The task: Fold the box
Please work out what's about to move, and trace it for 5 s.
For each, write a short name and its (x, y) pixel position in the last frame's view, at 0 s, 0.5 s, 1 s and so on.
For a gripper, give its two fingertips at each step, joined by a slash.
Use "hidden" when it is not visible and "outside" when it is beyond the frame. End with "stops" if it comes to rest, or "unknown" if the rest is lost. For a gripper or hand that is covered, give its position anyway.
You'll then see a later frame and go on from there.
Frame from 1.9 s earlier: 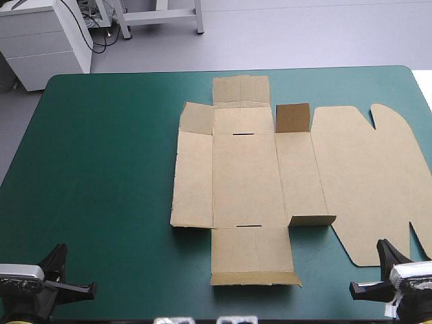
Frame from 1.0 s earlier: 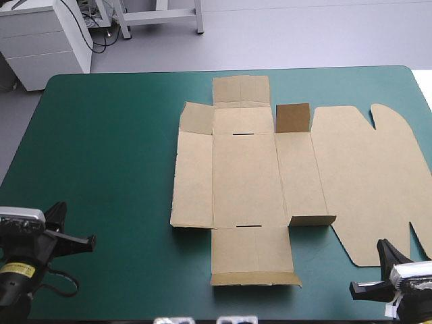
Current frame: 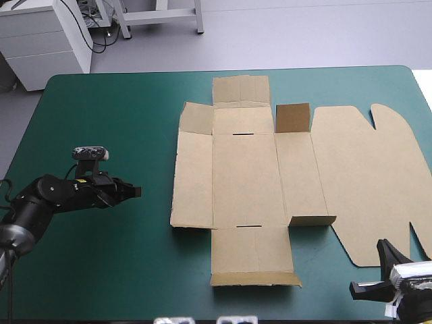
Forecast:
brown cardboard box: (299, 182) (299, 182) (299, 182) (299, 182) (299, 182) (299, 182) (297, 185) (261, 181) (236, 190) (232, 193) (237, 193)
left gripper: (127, 185)/(124, 185) (140, 187)/(133, 189) (153, 190)/(141, 193) (166, 191)/(151, 198) (181, 191)/(164, 201) (202, 190)/(186, 201) (198, 204)/(193, 208) (159, 154)/(156, 157) (139, 146)/(136, 145) (148, 141)/(146, 139) (167, 134)/(165, 131)

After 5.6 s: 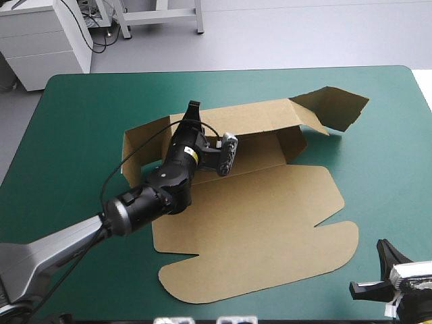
brown cardboard box: (242, 192) (241, 199) (241, 202) (239, 200) stops
right gripper: (380, 240)/(385, 240) (380, 240)/(385, 240) (380, 240)/(385, 240) (378, 226)/(383, 225) (374, 201)/(379, 200) (344, 101)/(348, 100) (321, 88)/(324, 87) (320, 102)/(324, 101) (328, 113)/(332, 112) (324, 127)/(327, 126) (321, 135)/(324, 134)

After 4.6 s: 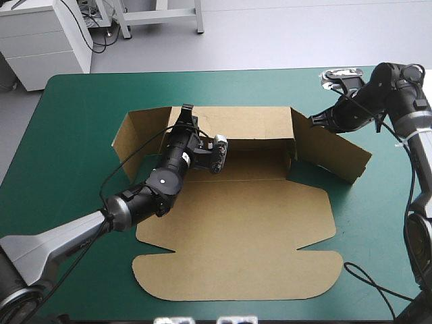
brown cardboard box: (238, 200) (237, 200) (236, 200) (235, 200) (229, 200) stops
left gripper: (191, 124)/(191, 121) (191, 124)/(191, 121) (191, 124)/(191, 121) (191, 122)/(191, 120) (193, 114)/(193, 111) stops
right gripper: (322, 131)/(325, 130) (320, 137)/(323, 135) (319, 142)/(322, 141) (318, 144)/(321, 143) (317, 147)/(319, 146) (310, 146)/(312, 144) (301, 157)/(302, 155) (292, 165)/(293, 162) (285, 164)/(287, 161) (274, 160)/(276, 157) (278, 150)/(285, 147)

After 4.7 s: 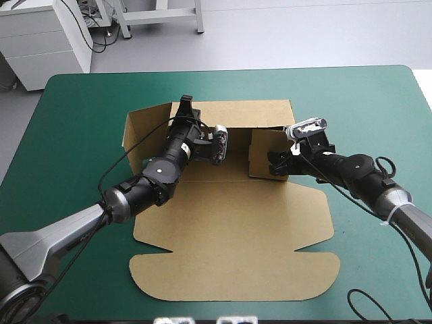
brown cardboard box: (227, 200) (227, 201) (231, 200) (233, 189) (229, 181) (227, 177) (227, 176) (229, 186) (231, 203) (234, 216) (239, 214)
left gripper: (194, 115)/(194, 112) (195, 114)/(195, 114) (198, 105)/(194, 121) (198, 101)/(192, 133) (189, 119)/(188, 143) (152, 132)/(152, 147) (93, 140)/(93, 147) (73, 145)/(72, 149) (79, 149)/(78, 153) (84, 152)/(82, 156) (82, 151)/(82, 154)
right gripper: (268, 157)/(271, 153) (282, 147)/(291, 144) (284, 144)/(292, 141) (280, 130)/(288, 127) (276, 123)/(284, 121) (275, 121)/(283, 119) (276, 122)/(284, 120) (280, 127)/(288, 126) (285, 136)/(293, 135) (289, 143)/(297, 142) (288, 141)/(296, 140)

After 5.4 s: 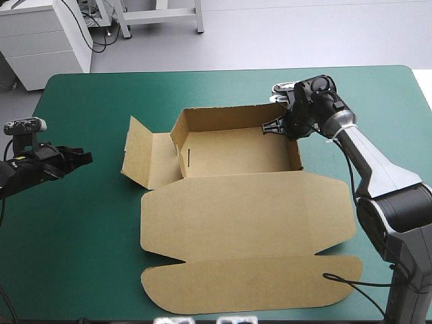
brown cardboard box: (242, 212) (241, 213) (240, 215) (240, 215) (240, 215) (245, 203) (254, 181) (253, 168) (240, 173) (243, 177) (241, 179)
left gripper: (82, 150)/(81, 153) (81, 151)/(81, 154) (82, 152)/(81, 156) (85, 155)/(85, 158) (89, 157)/(88, 161) (89, 157)/(88, 160) (86, 154)/(85, 157) (88, 152)/(88, 155) (111, 149)/(110, 153) (137, 138)/(135, 144) (142, 131)/(139, 137)
right gripper: (287, 139)/(295, 138) (278, 133)/(293, 132) (271, 131)/(291, 128) (275, 143)/(295, 141) (280, 156)/(298, 153) (291, 151)/(307, 148) (309, 131)/(320, 128) (322, 117)/(330, 114) (315, 117)/(323, 115) (299, 123)/(307, 121) (293, 125)/(301, 123)

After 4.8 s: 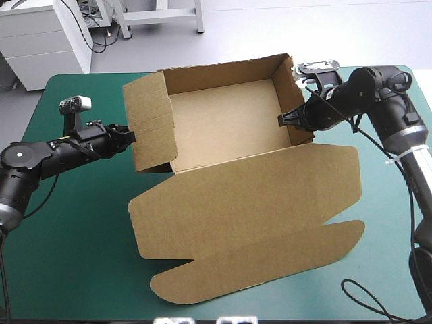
brown cardboard box: (240, 178) (241, 179) (241, 179) (243, 179) (245, 182) (242, 184) (239, 184) (237, 180) (224, 193) (227, 204) (230, 208)
left gripper: (137, 130)/(135, 136) (148, 131)/(143, 138) (158, 121)/(146, 138) (161, 128)/(150, 142) (165, 143)/(153, 149) (168, 146)/(154, 151) (170, 147)/(156, 151) (166, 147)/(154, 151) (166, 145)/(154, 146) (172, 152)/(160, 153) (176, 159)/(165, 159)
right gripper: (295, 124)/(303, 122) (292, 126)/(300, 124) (292, 126)/(300, 124) (291, 125)/(299, 123) (284, 124)/(292, 122) (276, 123)/(284, 121) (271, 121)/(279, 118) (272, 119)/(281, 116) (271, 135)/(279, 133) (274, 149)/(282, 148) (276, 155)/(284, 153)

